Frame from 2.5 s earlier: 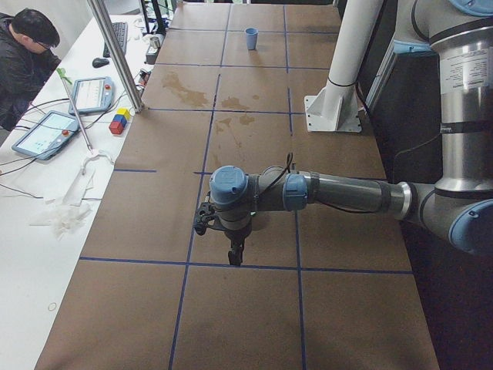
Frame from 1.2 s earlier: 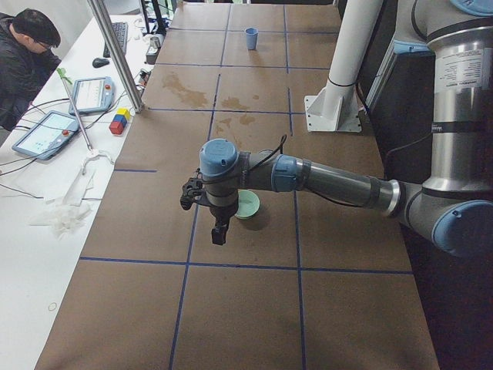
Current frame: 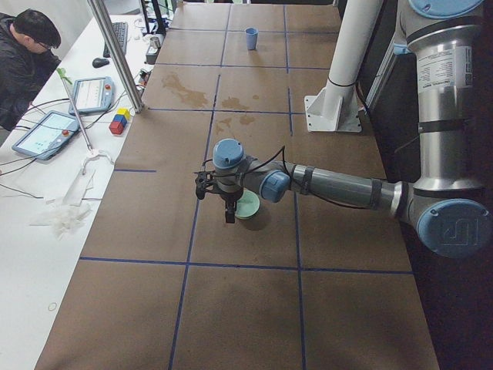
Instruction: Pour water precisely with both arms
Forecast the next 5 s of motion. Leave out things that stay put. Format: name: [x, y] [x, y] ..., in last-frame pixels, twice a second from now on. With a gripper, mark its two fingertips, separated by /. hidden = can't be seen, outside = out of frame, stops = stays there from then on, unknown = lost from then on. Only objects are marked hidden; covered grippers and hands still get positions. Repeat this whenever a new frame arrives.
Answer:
light green bowl: [246, 204] [246, 205] [246, 206] [243, 199] [236, 176] [228, 153] [233, 133] [237, 112] [241, 106] stops
robot's left gripper: [232, 220]/[233, 197] [239, 220]/[240, 199] [245, 228]/[245, 207] [246, 224]/[246, 216] [244, 210]/[244, 209] [231, 162]/[231, 162] [238, 120]/[238, 120] [240, 113]/[240, 113] [245, 116]/[245, 116] [244, 118]/[243, 112] [242, 116]/[240, 101]

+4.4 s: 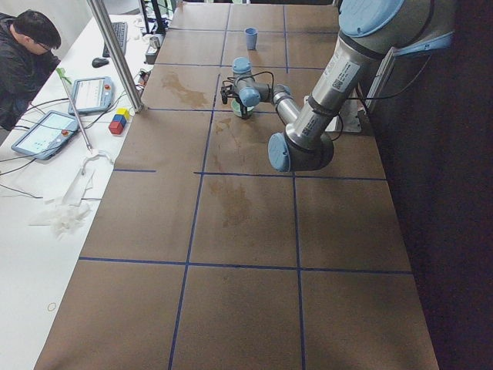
robot's left gripper: [245, 118]/[245, 114] [241, 116]/[240, 102] [241, 123]/[242, 108] [234, 141]/[237, 126] stops
robot's right gripper: [254, 1]/outside [254, 1]/outside [253, 2]/outside [251, 6]/[249, 1] [253, 10]/[251, 5] [259, 18]/[258, 13] [263, 27]/[262, 21] [263, 36]/[262, 29] [263, 43]/[261, 35] [260, 45]/[258, 36] [258, 46]/[257, 38]

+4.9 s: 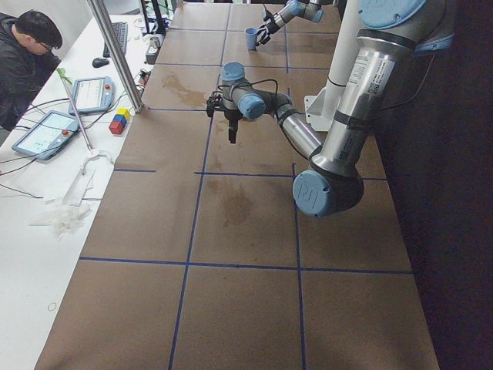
blue cup: [251, 39] [251, 39] [250, 39] [250, 39] [249, 37] [248, 36] [247, 35] [245, 35] [239, 40] [234, 48] [230, 55]
robot's right gripper: [258, 46]/[257, 37] [257, 47]/[256, 39] [255, 45]/[254, 36] [252, 44]/[252, 36] [251, 44]/[251, 35] [249, 42]/[249, 35] [248, 39]/[247, 32] [247, 36]/[244, 28] [241, 45]/[238, 35] [233, 56]/[230, 46] [233, 67]/[231, 54]

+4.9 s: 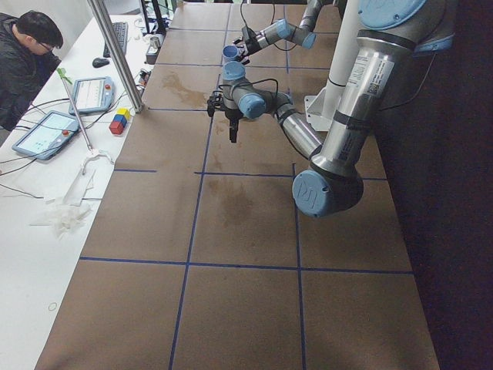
robot's right gripper: [232, 64]/[229, 51] [238, 71]/[235, 56] [237, 77]/[235, 62] stops

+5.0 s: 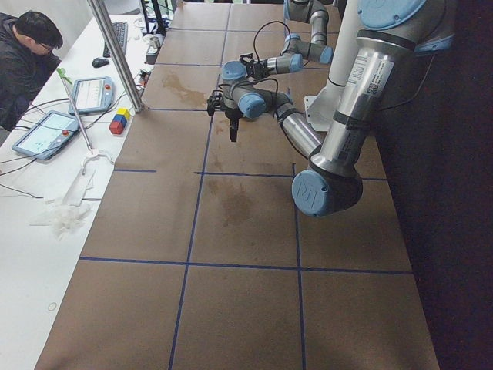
blue cup: hidden hidden hidden [238, 65] [237, 62] [234, 55] [232, 46] [234, 42] [238, 40] [240, 41] [242, 40]
robot's right gripper: [238, 79]/[235, 63] [238, 79]/[235, 63] [238, 77]/[234, 61] [237, 75]/[234, 60] [236, 69]/[234, 55] [234, 63]/[232, 49] [233, 54]/[232, 43] [237, 47]/[236, 36] [239, 45]/[238, 35] stops

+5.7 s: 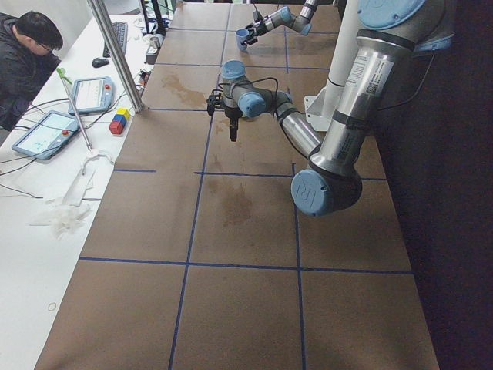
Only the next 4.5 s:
robot's right gripper: [243, 44]/[242, 36] [243, 44]/[242, 36] [243, 44]/[242, 36] [243, 44]/[242, 36] [244, 44]/[242, 36] [245, 44]/[243, 36] [246, 45]/[244, 37] [251, 43]/[248, 36] [258, 38]/[255, 32] [260, 36]/[257, 30]

